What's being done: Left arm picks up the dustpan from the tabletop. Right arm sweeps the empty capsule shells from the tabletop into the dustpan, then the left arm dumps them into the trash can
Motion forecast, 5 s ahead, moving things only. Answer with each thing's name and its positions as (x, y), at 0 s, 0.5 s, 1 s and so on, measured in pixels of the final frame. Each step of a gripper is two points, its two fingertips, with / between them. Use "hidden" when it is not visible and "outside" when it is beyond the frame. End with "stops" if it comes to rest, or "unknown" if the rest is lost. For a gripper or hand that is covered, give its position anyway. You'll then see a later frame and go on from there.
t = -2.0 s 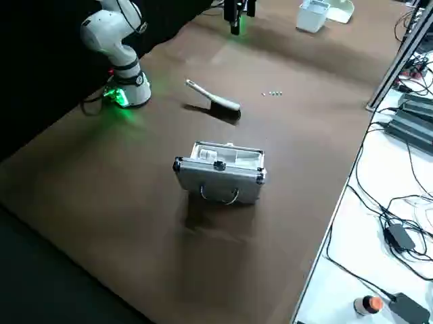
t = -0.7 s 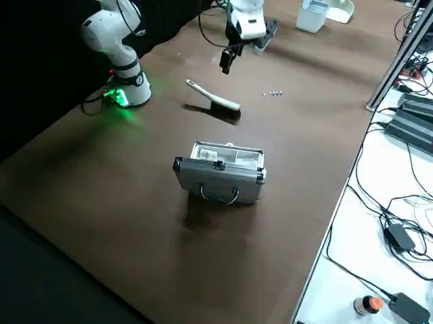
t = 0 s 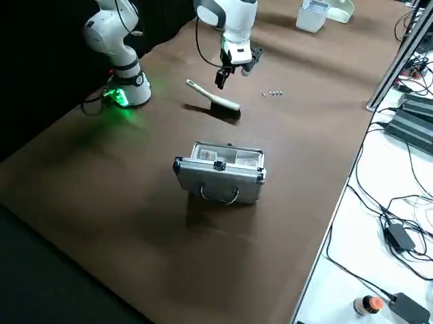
pale green dustpan: (338, 7) (338, 7) (338, 7) (338, 7) (338, 7) (338, 7) (338, 7) (340, 5) (342, 2) (344, 1) hidden
robot's right gripper: (221, 87)/(231, 73) (216, 90)/(226, 78) (208, 94)/(218, 82) (201, 93)/(210, 82) (200, 95)/(207, 86) (199, 95)/(204, 89) (199, 95)/(203, 90) stops

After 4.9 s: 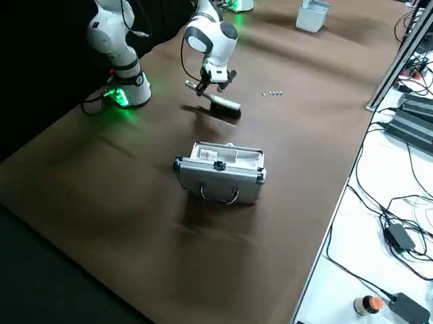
white hand brush with black bristles: (218, 101) (220, 99) (224, 98) (239, 100) (251, 102) (258, 104) (260, 101) (263, 98) (265, 95) (266, 93) (268, 90)
pale green dustpan: hidden hidden (360, 1) (343, 9) (327, 20) (313, 34) (304, 49) (296, 63) (291, 71) stops
robot's left gripper: outside outside outside outside (349, 3)/(343, 1) (331, 19)/(325, 16) (315, 34)/(310, 32) (310, 47)/(304, 44) (308, 51)/(303, 49) stops
robot's right gripper: (199, 95)/(202, 92) (200, 94)/(202, 91) (204, 92)/(207, 88) (217, 90)/(220, 87) (234, 97)/(237, 94) (238, 95)/(241, 92) (245, 91)/(249, 89) (248, 90)/(251, 88) (248, 85)/(251, 84) (249, 83)/(252, 82) (253, 80)/(256, 78)

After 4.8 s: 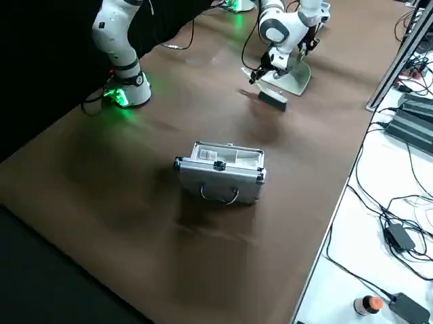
white hand brush with black bristles: (267, 91) (269, 87) (271, 83) (273, 79) (274, 76) (275, 73) (276, 70) (278, 67) (281, 64) (287, 53) (296, 41)
pale green dustpan: (289, 73) (289, 73) (288, 73) (288, 74) (288, 74) (288, 74) (288, 74) (289, 74) (290, 74) (294, 71) (298, 68)
small capsule shell: hidden hidden hidden hidden hidden hidden hidden hidden (285, 77) (288, 74) (293, 70)
small capsule shell: (277, 93) hidden hidden hidden hidden hidden hidden hidden (288, 78) (291, 75) (296, 70)
small capsule shell: (281, 93) hidden hidden hidden hidden hidden hidden hidden (290, 80) (294, 78) (300, 75)
robot's right gripper: (251, 83)/(255, 81) (253, 78)/(256, 76) (255, 77)/(257, 75) (258, 73)/(261, 71) (258, 70)/(261, 68) (258, 67)/(261, 64) (260, 65)/(262, 62) (263, 61)/(266, 59) (265, 57)/(268, 55) (267, 48)/(270, 46) (275, 36)/(278, 33)

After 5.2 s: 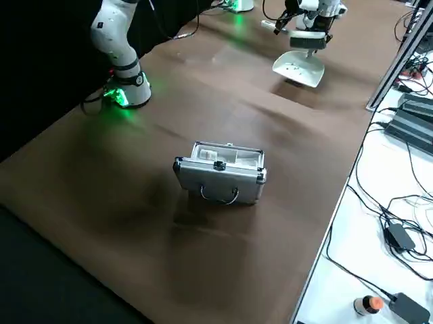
white hand brush with black bristles: (299, 36) (277, 59) (255, 80) (231, 93) (228, 95) (226, 97) stops
pale green dustpan: (300, 67) (317, 40) (333, 16) (338, 3) hidden hidden hidden hidden hidden hidden hidden
small capsule shell: (288, 67) (305, 41) (320, 17) (328, 3) hidden hidden hidden hidden hidden hidden hidden
small capsule shell: (292, 64) (309, 40) (324, 18) (332, 5) hidden hidden hidden hidden hidden hidden hidden
small capsule shell: (295, 68) (312, 43) (327, 19) (334, 6) hidden hidden hidden hidden hidden hidden hidden
small capsule shell: (298, 68) (315, 44) (331, 20) (337, 7) hidden hidden hidden hidden hidden hidden hidden
small capsule shell: (302, 74) (319, 47) (335, 22) (340, 9) hidden hidden hidden hidden hidden hidden hidden
robot's left gripper: (316, 51)/(311, 49) (333, 36)/(327, 34) (352, 7)/(346, 5) outside outside outside outside outside outside outside outside
robot's right gripper: (276, 33)/(279, 30) (264, 52)/(267, 49) (233, 74)/(236, 70) (210, 85)/(214, 81) (210, 85)/(213, 82) (208, 92)/(210, 88) (205, 94)/(208, 90) stops

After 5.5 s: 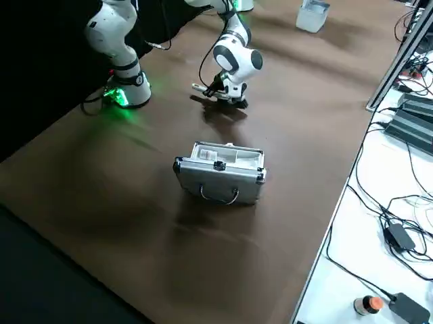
robot's right gripper: (205, 94)/(208, 91) (205, 94)/(207, 91) (207, 90)/(209, 87) (204, 87)/(206, 84) (203, 88)/(206, 84) (205, 88)/(208, 84) (204, 88)/(209, 82) (208, 85)/(217, 73) (237, 83)/(247, 70) (257, 81)/(269, 66) (270, 75)/(283, 59)

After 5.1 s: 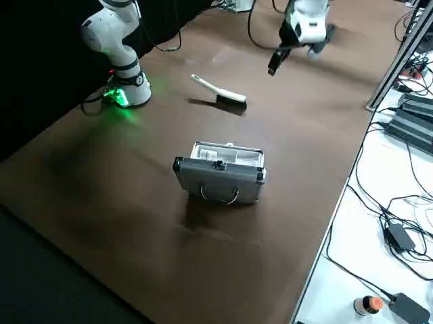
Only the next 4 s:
robot's right gripper: (272, 71)/(284, 55) (270, 54)/(284, 37) (258, 52)/(276, 36) (248, 60)/(268, 44) (247, 62)/(268, 47) (246, 81)/(267, 66) (245, 84)/(265, 69) (237, 90)/(260, 75) (238, 95)/(262, 79)

